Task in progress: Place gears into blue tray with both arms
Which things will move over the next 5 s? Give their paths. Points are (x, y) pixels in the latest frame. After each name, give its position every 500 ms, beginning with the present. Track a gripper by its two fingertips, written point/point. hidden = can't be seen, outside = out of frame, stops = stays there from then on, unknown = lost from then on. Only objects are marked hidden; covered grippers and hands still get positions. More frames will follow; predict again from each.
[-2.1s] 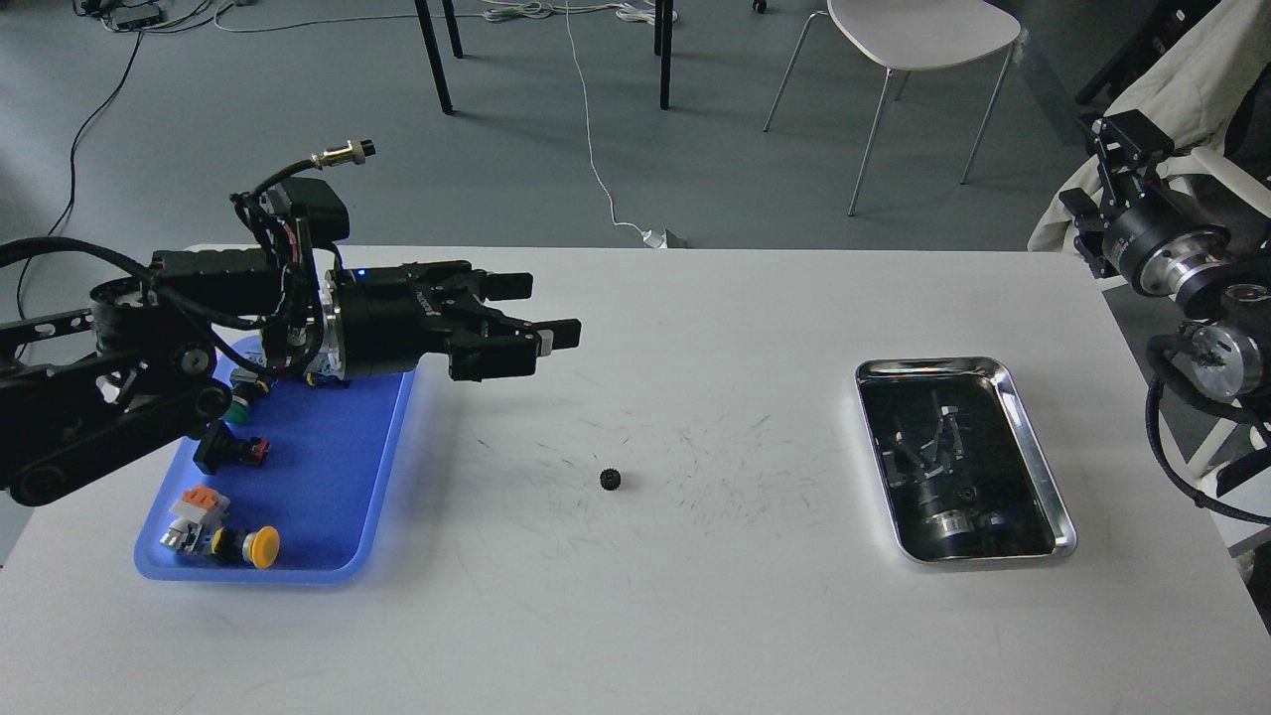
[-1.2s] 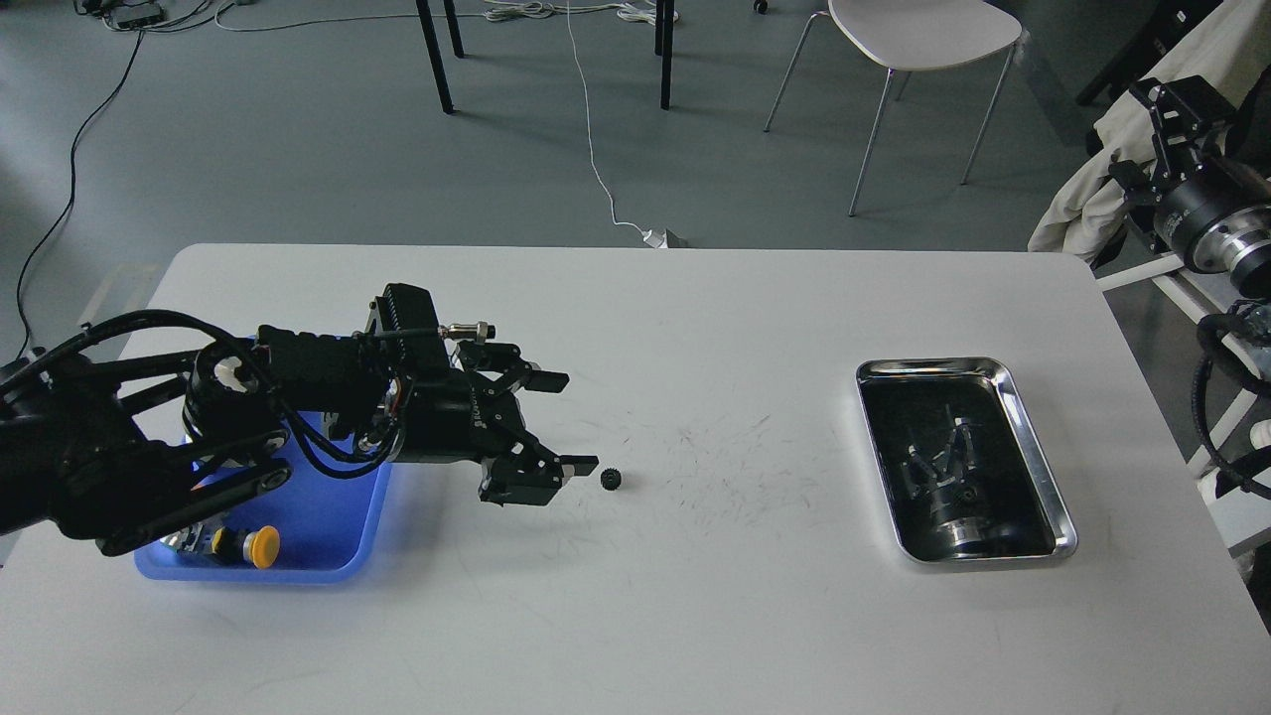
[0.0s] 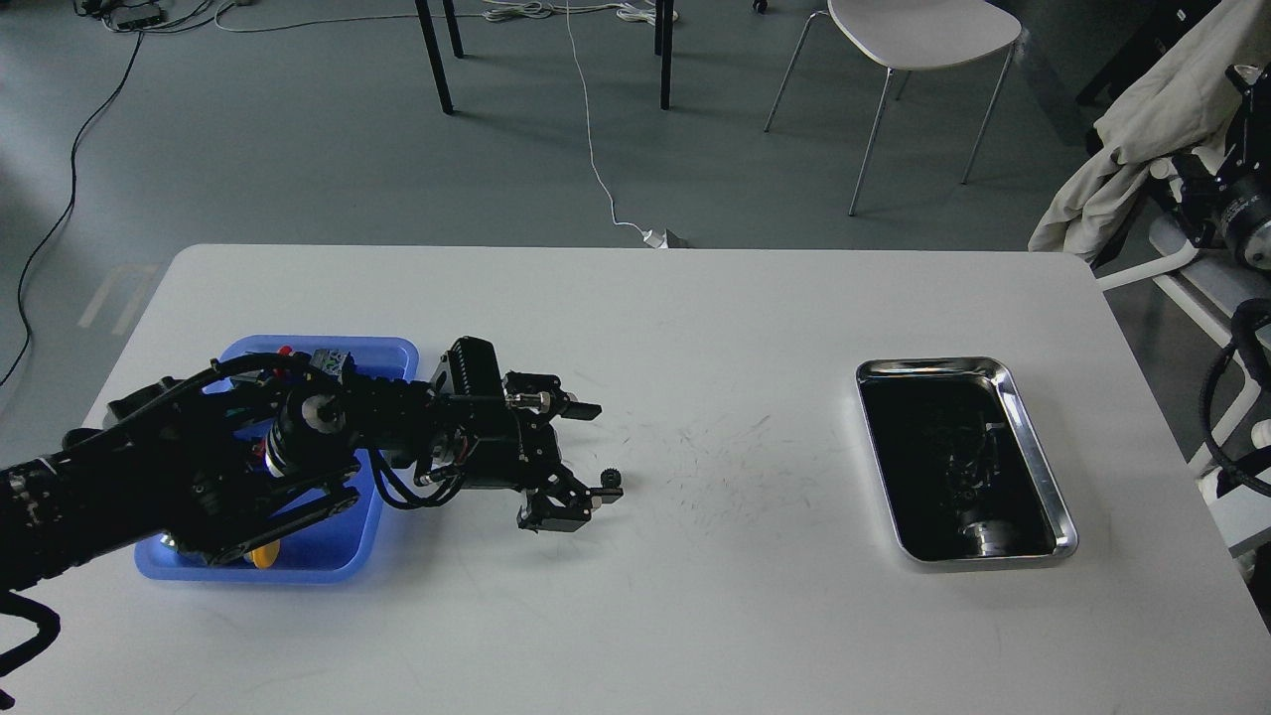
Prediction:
small black gear: (610, 479) (610, 479) (610, 479) (610, 479) (610, 479) (610, 479) (591, 469) (534, 419) (391, 363) (324, 414) (306, 461)
robot's left gripper: (619, 494)/(598, 421) (618, 495)/(600, 436) (622, 504)/(605, 454) (621, 501)/(606, 460) (627, 498)/(616, 466) (620, 484)/(617, 478) (603, 476)/(601, 471) (540, 410)/(538, 405) (388, 363)/(386, 359) (331, 417)/(328, 412) (314, 460)/(311, 455)
robot's right gripper: (1235, 69)/(1183, 149) (1228, 71)/(1174, 150) (1225, 77)/(1172, 156) (1220, 84)/(1168, 163) (1215, 86)/(1164, 164) (1212, 92)/(1162, 169) (1201, 95)/(1152, 172) (1196, 99)/(1147, 176) (1182, 102)/(1135, 178) (1157, 110)/(1115, 185) (1152, 114)/(1111, 189)

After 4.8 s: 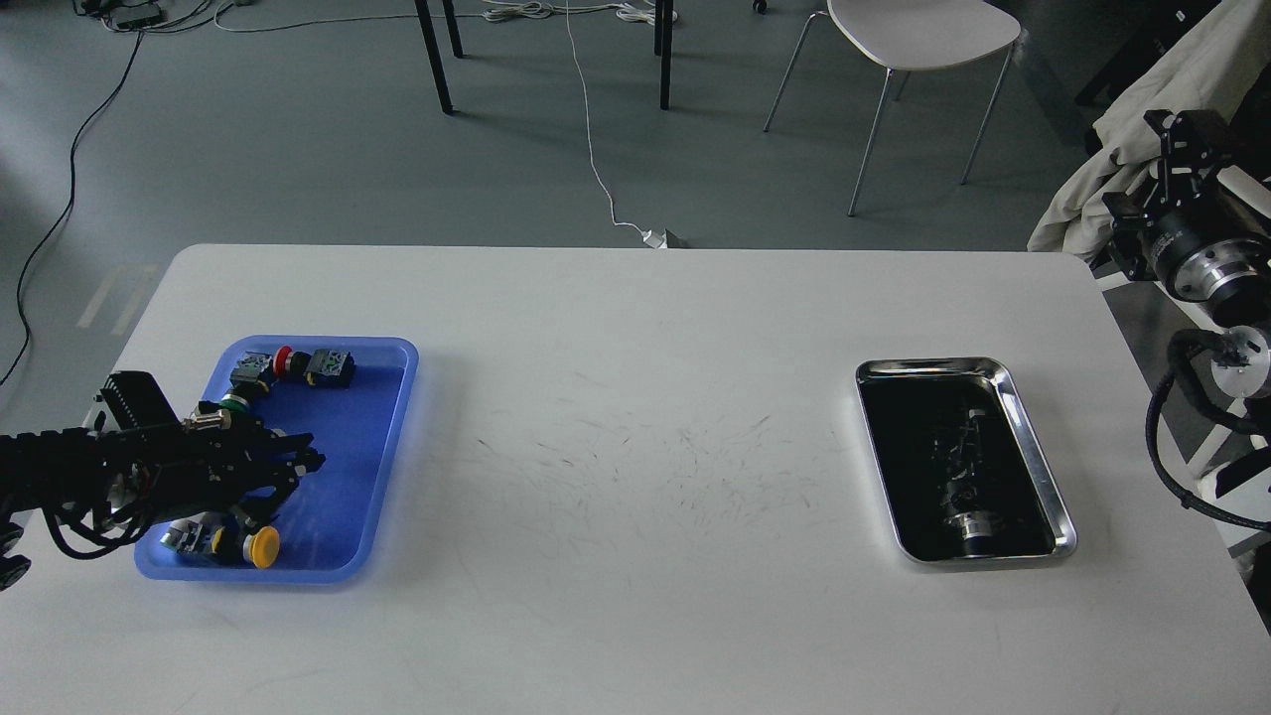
small black gear: (308, 455) (302, 475) (310, 483) stops
robot's left gripper: (317, 457)/(314, 452) (312, 477)/(306, 468) (321, 492)/(298, 459) (307, 419)/(262, 390) (193, 205)/(144, 228) (150, 110)/(136, 168) (209, 118)/(207, 183) (180, 112)/(201, 185) (214, 139)/(238, 210) (232, 150)/(257, 220) (213, 140)/(242, 211)
robot's right gripper: (1153, 114)/(1112, 189) (1145, 115)/(1104, 190) (1144, 114)/(1104, 188) (1135, 114)/(1098, 189) (1026, 122)/(1019, 195) (931, 220)/(975, 263) (937, 232)/(992, 251) (907, 255)/(966, 264) (952, 418)/(1004, 376) (1020, 486)/(1070, 442) (984, 504)/(1027, 458)

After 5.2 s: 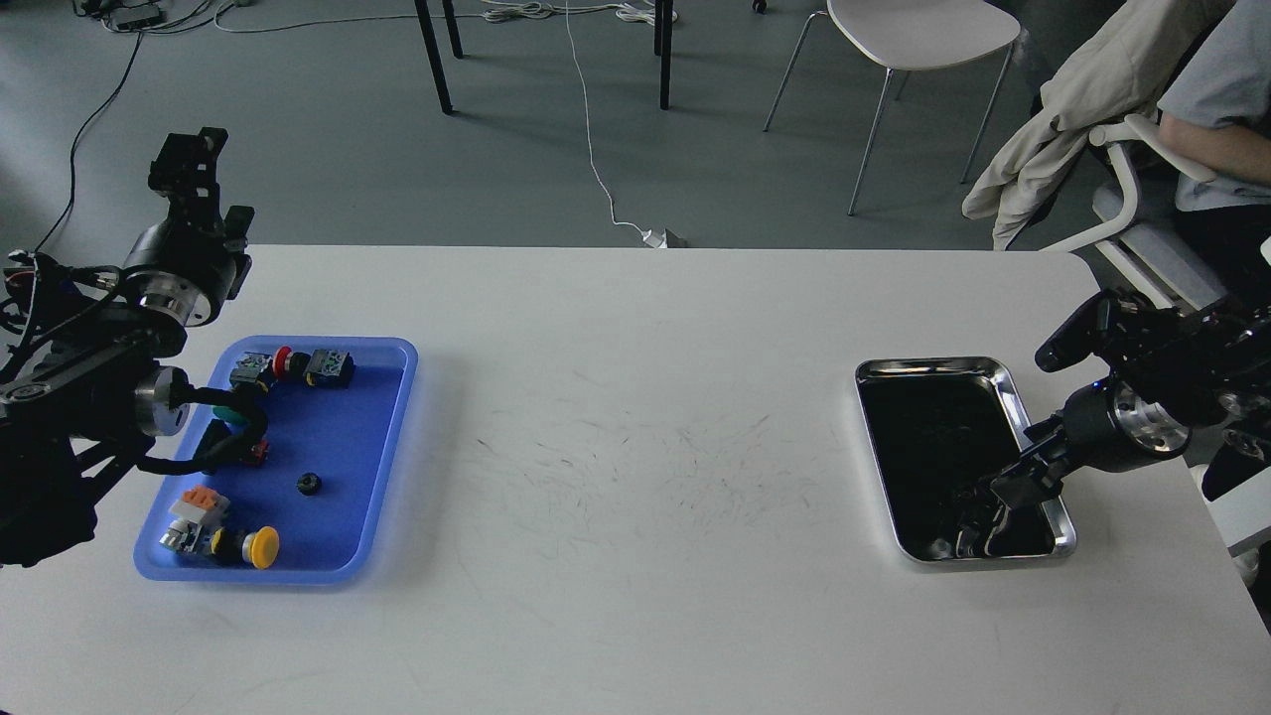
small black gear: (969, 512) (969, 512) (970, 511) (972, 509) (974, 506) (971, 504) (967, 499) (952, 468) (881, 354) (717, 299) (605, 376)
robot's left gripper: (207, 136)/(238, 207) (191, 124)/(226, 196) (186, 125)/(221, 198) (179, 127)/(214, 199) (180, 127)/(215, 199) (177, 126)/(212, 199) (177, 126)/(212, 199) (179, 129)/(213, 201) (171, 138)/(205, 210) (119, 124)/(154, 199) (99, 134)/(133, 209)
robot's right gripper: (989, 488)/(1031, 442) (975, 498)/(1010, 452) (963, 513)/(990, 473) (947, 511)/(968, 478) (973, 506)/(996, 473) (969, 507)/(985, 484) (966, 504)/(973, 493) (958, 483)/(959, 482) (894, 343)/(895, 343) (725, 295)/(726, 294) (601, 370)/(601, 369)

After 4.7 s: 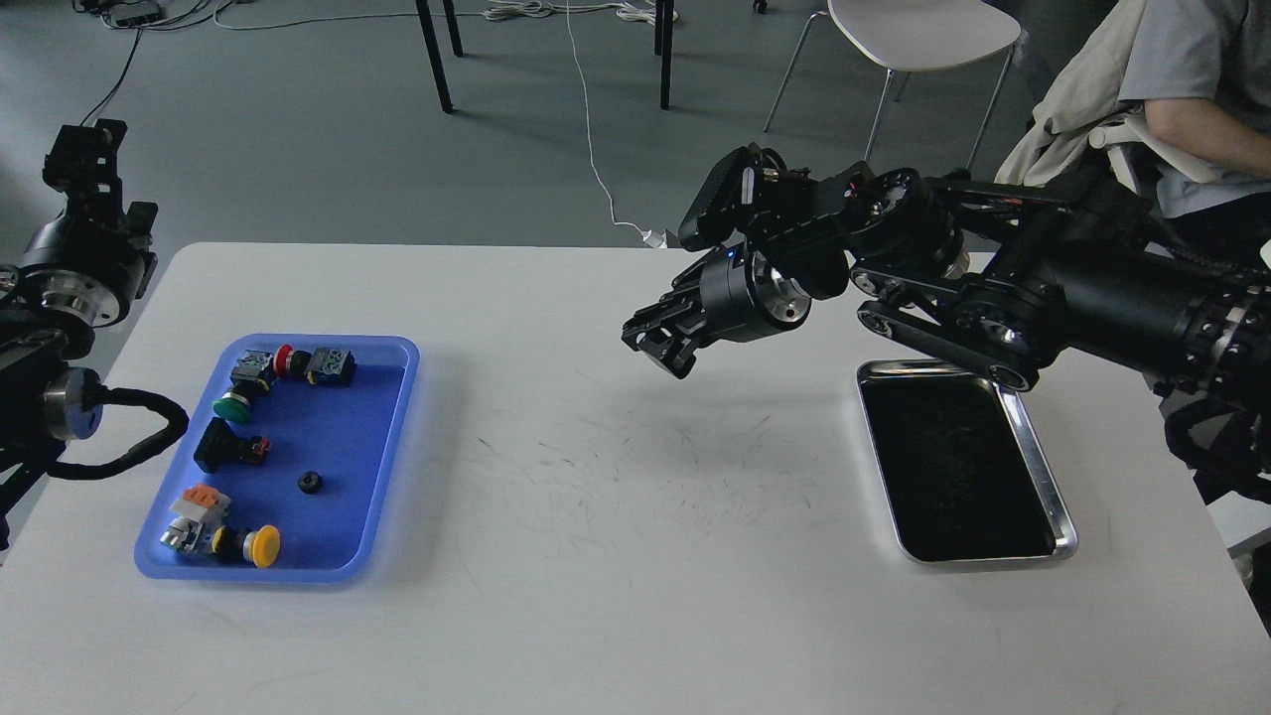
small black gear: (632, 336) (579, 415) (573, 465) (596, 478) (613, 466) (591, 456) (564, 467) (569, 478) (573, 481) (579, 486) (582, 489)
robot's left gripper: (104, 127)/(139, 201) (89, 132)/(124, 207) (77, 130)/(113, 205) (72, 128)/(109, 203) (72, 129)/(109, 204) (53, 132)/(90, 208) (35, 125)/(74, 202) (9, 111)/(50, 191) outside/(32, 186) stops
robot's right gripper: (644, 330)/(644, 329) (578, 410)/(578, 410) (579, 467)/(579, 466) (604, 477)/(604, 477) (626, 467)/(626, 467) (602, 452)/(602, 451) (563, 467)/(564, 467) (565, 482)/(570, 474) (568, 490)/(578, 475) (563, 494)/(582, 465) (536, 391)/(578, 354)

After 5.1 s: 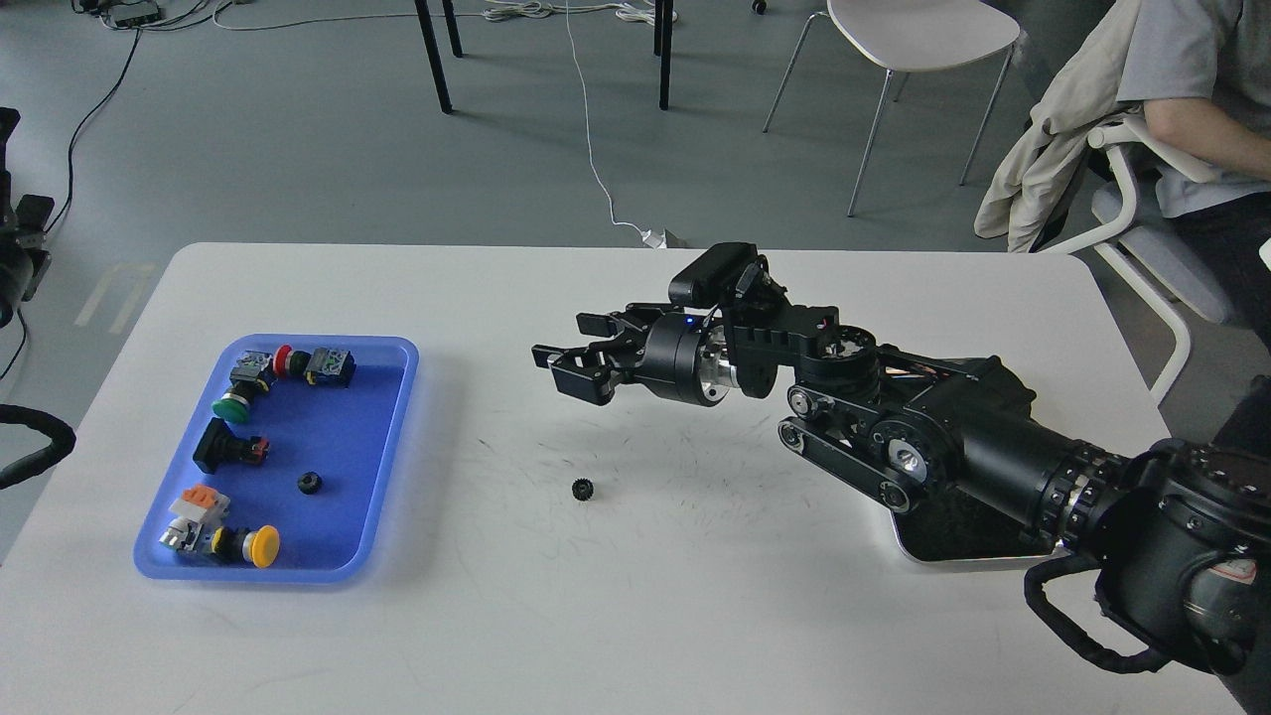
robot's left gripper: outside/(32, 197) (30, 125)/(46, 201) (124, 153)/(114, 215) (213, 181)/(175, 213) (305, 236)/(256, 240) (430, 362)/(382, 304) (539, 454)/(507, 375) (616, 488)/(586, 415) (621, 512)/(598, 453) (614, 496)/(597, 456) (602, 511)/(585, 469)
robot's right gripper: (535, 361)/(580, 326) (603, 208)/(662, 202) (862, 99)/(904, 140) (1018, 113)/(1042, 171) (1055, 152)/(1075, 210) (1053, 158)/(1073, 216) (1136, 132)/(1132, 203) (1143, 128)/(1124, 203) (1135, 134)/(1116, 208) (1118, 137)/(1100, 210) (1115, 136)/(1097, 208)

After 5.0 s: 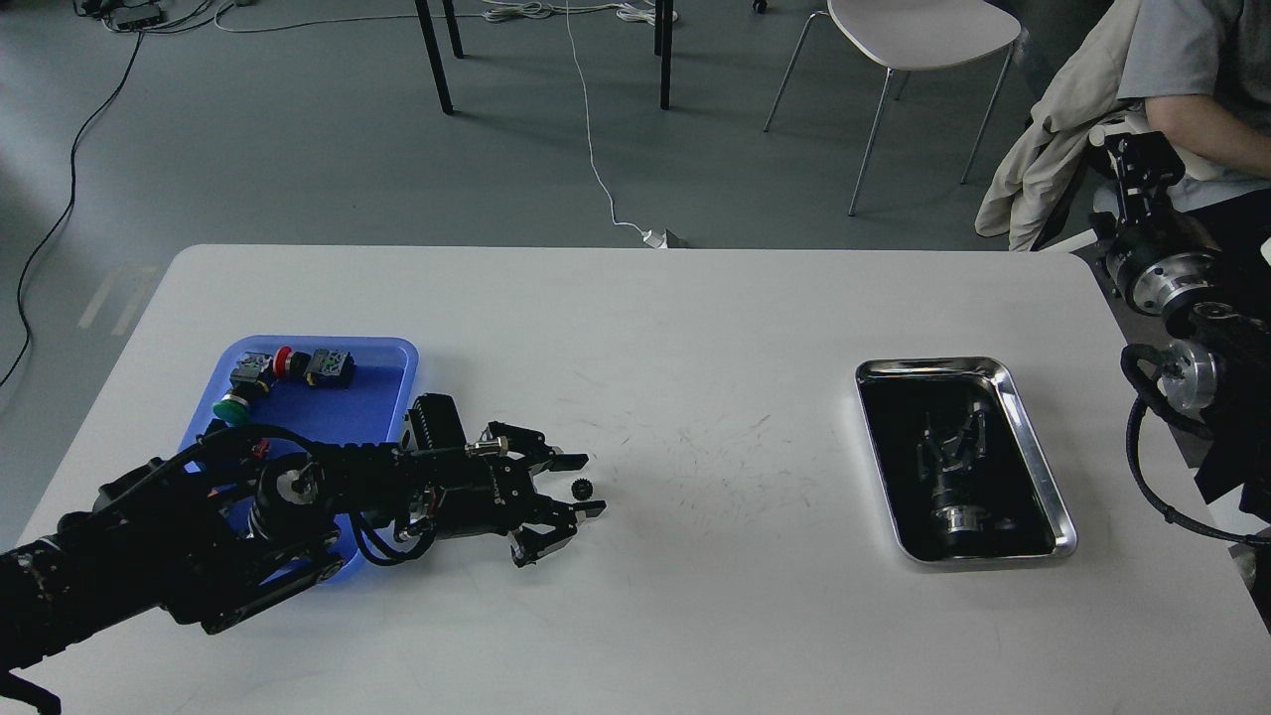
small black gear: (582, 489) (582, 492) (579, 491) (526, 461) (434, 421) (350, 406) (332, 414) (324, 419) stops
robot's left gripper: (602, 512)/(585, 470) (596, 512)/(586, 485) (583, 497)/(582, 493) (535, 468)/(534, 465) (405, 408)/(403, 404) (338, 396)/(336, 392) (338, 419)/(335, 414) (334, 424)/(324, 412) (336, 433)/(313, 405) (316, 356)/(266, 331) (247, 235)/(182, 246)
robot's right gripper: (1115, 137)/(1097, 209) (1113, 141)/(1096, 212) (1109, 142)/(1092, 213) (1110, 153)/(1094, 223) (1097, 154)/(1081, 224) (1096, 160)/(1079, 229) (1096, 160)/(1080, 229) (1095, 165)/(1080, 234) (1095, 165)/(1080, 234) (1106, 159)/(1089, 229) (1134, 148)/(1116, 220)

